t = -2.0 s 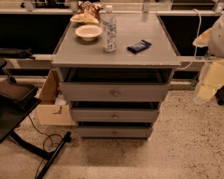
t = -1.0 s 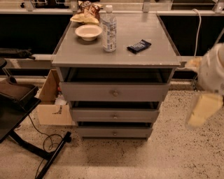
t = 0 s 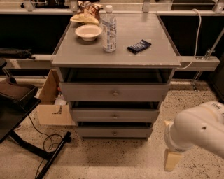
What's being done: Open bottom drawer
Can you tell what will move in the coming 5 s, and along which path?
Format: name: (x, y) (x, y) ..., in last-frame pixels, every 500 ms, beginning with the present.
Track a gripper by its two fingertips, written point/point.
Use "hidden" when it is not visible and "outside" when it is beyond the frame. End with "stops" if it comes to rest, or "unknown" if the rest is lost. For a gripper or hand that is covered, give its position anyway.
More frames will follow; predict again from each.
robot gripper with yellow fingers: (165, 122)/(168, 170) (163, 133)/(166, 178) (160, 133)/(161, 176) (150, 134)/(149, 172) (142, 130)/(140, 164) (140, 128)/(137, 159) (140, 128)/(138, 159) (139, 132)/(136, 162) (137, 132)/(135, 161) (134, 131)/(134, 158) (132, 128)/(132, 153)

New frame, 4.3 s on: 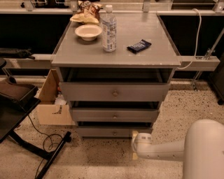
gray wooden drawer with knob: (115, 130) (115, 130) (115, 130) (115, 130) (115, 130) (115, 132) (115, 134) (115, 135) (115, 136) stops
robot gripper with yellow fingers: (134, 131)/(134, 159) (133, 129)/(133, 155) (131, 127)/(131, 151) (130, 126)/(130, 146) (131, 127)/(131, 139) (133, 131)/(133, 142) (135, 136)/(136, 144) (137, 139)/(138, 146) (138, 140)/(138, 147) (139, 142)/(139, 149) (139, 143)/(140, 150)

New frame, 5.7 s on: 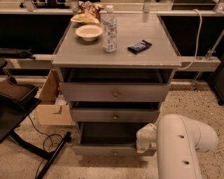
gray wooden drawer with knob: (115, 139) (115, 140) (115, 141) (115, 141) (115, 142) (115, 142) (115, 143) (115, 146) (115, 147) (115, 149) (115, 150)
robot gripper with yellow fingers: (140, 146)/(140, 152) (141, 148)/(141, 155) (141, 148)/(140, 158) (141, 146)/(140, 161) (141, 143)/(140, 167) (141, 147)/(139, 171) (141, 152)/(139, 171) (141, 157)/(140, 167) (141, 161)/(141, 169) (142, 164)/(141, 172) (143, 167)/(141, 176)

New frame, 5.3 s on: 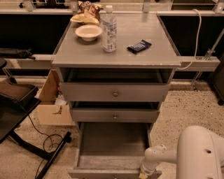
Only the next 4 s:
gray wooden drawer with knob: (115, 151) (115, 151) (115, 151) (115, 152) (115, 152) (115, 154) (115, 155) stops
robot gripper with yellow fingers: (143, 169)/(142, 178) (143, 169)/(142, 178) (143, 169)/(141, 178) (144, 170)/(142, 178) (145, 170)/(143, 178) (145, 174)/(143, 178) (146, 176)/(144, 178) (146, 177)/(145, 178) (147, 178)/(146, 178)

